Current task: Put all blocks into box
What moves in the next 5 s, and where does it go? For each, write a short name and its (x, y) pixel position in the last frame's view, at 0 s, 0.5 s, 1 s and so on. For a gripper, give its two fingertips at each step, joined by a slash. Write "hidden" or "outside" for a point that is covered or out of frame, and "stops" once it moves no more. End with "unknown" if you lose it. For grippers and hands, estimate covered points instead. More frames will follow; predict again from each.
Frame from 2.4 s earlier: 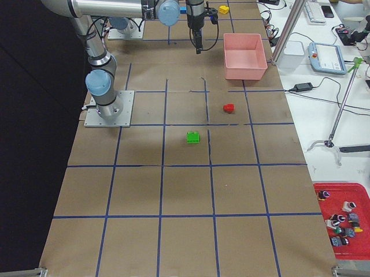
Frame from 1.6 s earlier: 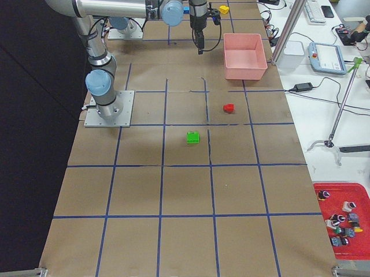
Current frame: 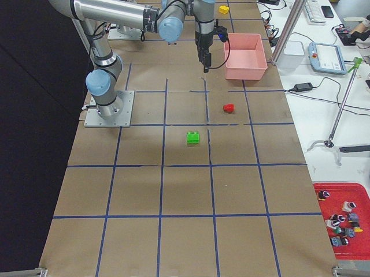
robot's left gripper: outside outside outside (191, 3)/(192, 7) (190, 10)/(191, 14) (188, 13)/(189, 17) (188, 13)/(189, 17) (189, 13)/(189, 16) (193, 3)/(193, 7) outside outside
robot's right gripper: (202, 68)/(206, 78) (207, 93)/(210, 105) (204, 117)/(206, 131) (198, 122)/(199, 136) (196, 128)/(197, 142) (195, 130)/(196, 144) (193, 130)/(194, 144) (192, 132)/(193, 144) (190, 134)/(191, 145) stops

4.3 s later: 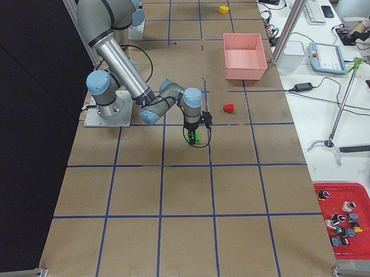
green block: (193, 137) (193, 137) (194, 137) (199, 129) (220, 99) (239, 72) (244, 59) (248, 45) (252, 33) (248, 45) (244, 57)
blue block: hidden hidden hidden hidden hidden (251, 39) (249, 43) (247, 48) (245, 52) stops
robot's left gripper: outside outside outside outside/(237, 1) (249, 12)/(253, 16) (250, 40)/(255, 44) (246, 34)/(253, 40) (240, 9)/(247, 15) outside outside outside
robot's right gripper: (190, 134)/(191, 145) (190, 134)/(191, 145) (190, 134)/(191, 143) (193, 130)/(195, 140) (217, 106)/(221, 114) (234, 68)/(241, 75) (237, 48)/(245, 54) (242, 37)/(250, 42) (248, 32)/(256, 37) (247, 32)/(257, 38) (244, 32)/(256, 39)

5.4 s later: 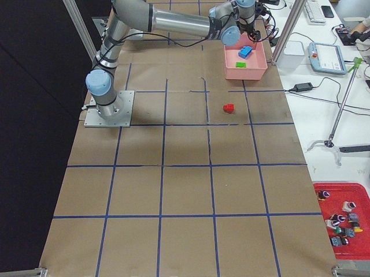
red block: (229, 108) (229, 108) (229, 108) (229, 108) (229, 108) (231, 106) (232, 103) (237, 92) (241, 73) (243, 60) (244, 47)
yellow block: hidden (224, 9) (224, 9) (224, 9) (224, 9) hidden hidden hidden hidden hidden (244, 10)
robot's left gripper: outside (228, 5)/(221, 7) (226, 9)/(220, 12) (227, 10)/(221, 13) (228, 11)/(223, 13) (228, 9)/(224, 12) outside outside outside (239, 7)/(243, 11) (241, 13)/(245, 17)
robot's right gripper: (238, 42)/(248, 52) (234, 62)/(240, 75) (231, 86)/(233, 99) (227, 99)/(227, 112) (229, 102)/(229, 114) (229, 105)/(229, 114) (231, 105)/(231, 110) (238, 87)/(239, 92) (241, 72)/(243, 76) (243, 51)/(245, 55) (244, 40)/(247, 45)

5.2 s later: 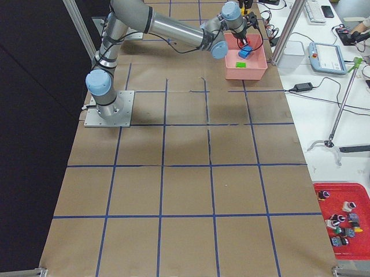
red block: (244, 42) (240, 48) (235, 54) (231, 60) stops
yellow block: (244, 10) hidden hidden hidden (228, 49) stops
robot's left gripper: (241, 14)/(246, 18) (242, 16)/(247, 20) (243, 21)/(248, 25) (242, 33)/(248, 37) (242, 28)/(251, 34) (238, 5)/(246, 11) outside outside outside stops
robot's right gripper: (245, 37)/(248, 45) (244, 37)/(250, 50) (244, 46)/(249, 59) (241, 59)/(244, 73) (220, 62)/(223, 74) (198, 35)/(201, 47) (190, 32)/(193, 42) (189, 37)/(192, 48) stops

